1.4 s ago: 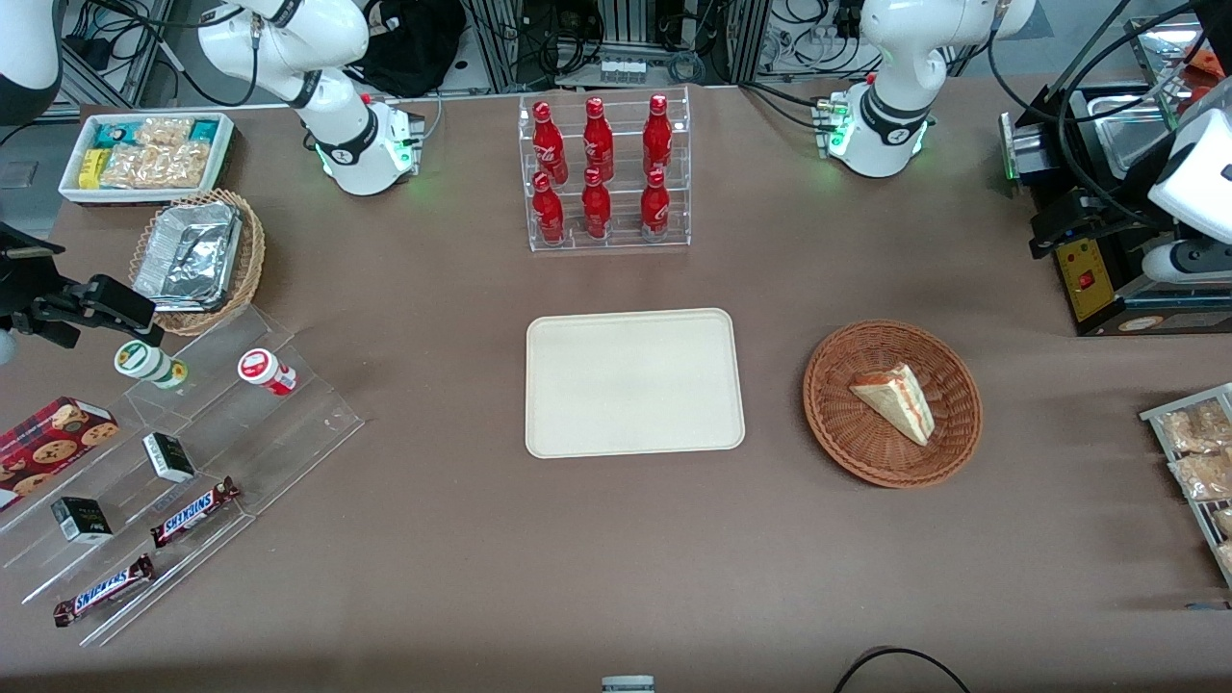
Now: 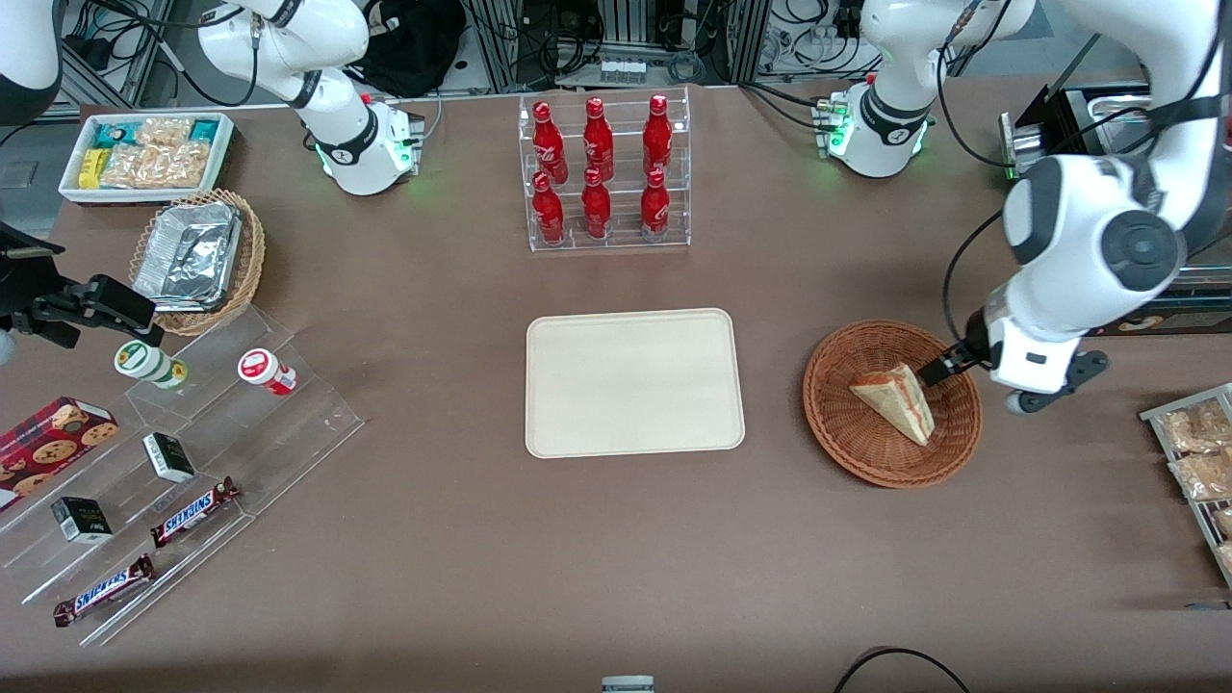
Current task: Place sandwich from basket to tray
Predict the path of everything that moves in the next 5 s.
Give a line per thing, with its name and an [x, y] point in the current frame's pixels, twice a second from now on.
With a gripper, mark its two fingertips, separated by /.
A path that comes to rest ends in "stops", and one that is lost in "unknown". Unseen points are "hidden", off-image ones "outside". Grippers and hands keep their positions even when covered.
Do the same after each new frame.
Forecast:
triangular sandwich: [895, 400] [895, 400] [895, 400] [895, 400] [907, 399] [874, 389] [781, 384] [680, 380] [645, 374] [638, 369] [637, 368]
gripper: [926, 379]/[974, 349] [898, 387]/[935, 351] [884, 402]/[916, 366] [882, 406]/[902, 381] [895, 398]/[906, 386] [879, 371]/[889, 364] [744, 348]/[754, 345] [665, 345]/[673, 343] [637, 348]/[645, 347] [631, 352]/[642, 351] [614, 350]/[661, 344]

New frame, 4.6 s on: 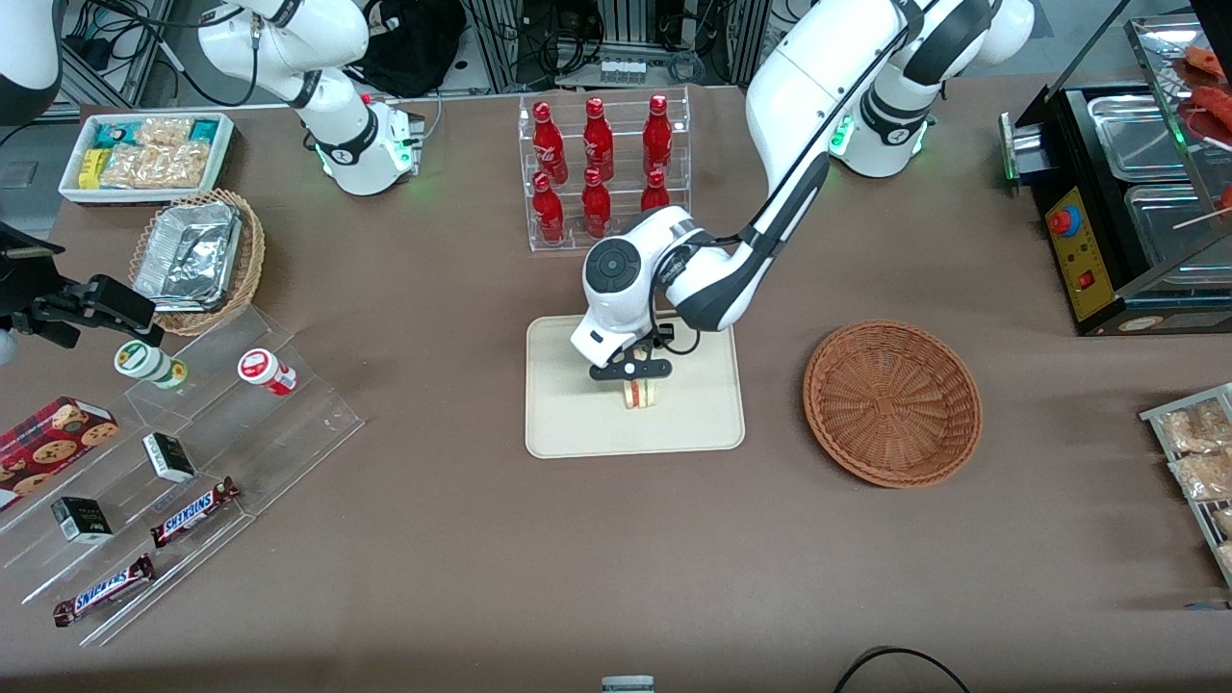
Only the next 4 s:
gripper: [628, 353]/[644, 351] [616, 345]/[667, 338] [707, 321]/[768, 302] [870, 258]/[942, 240] [994, 219]/[1073, 206] [1001, 225]/[1081, 213] [1013, 255]/[1094, 244] [1025, 251]/[1110, 248] [1031, 252]/[1116, 247]

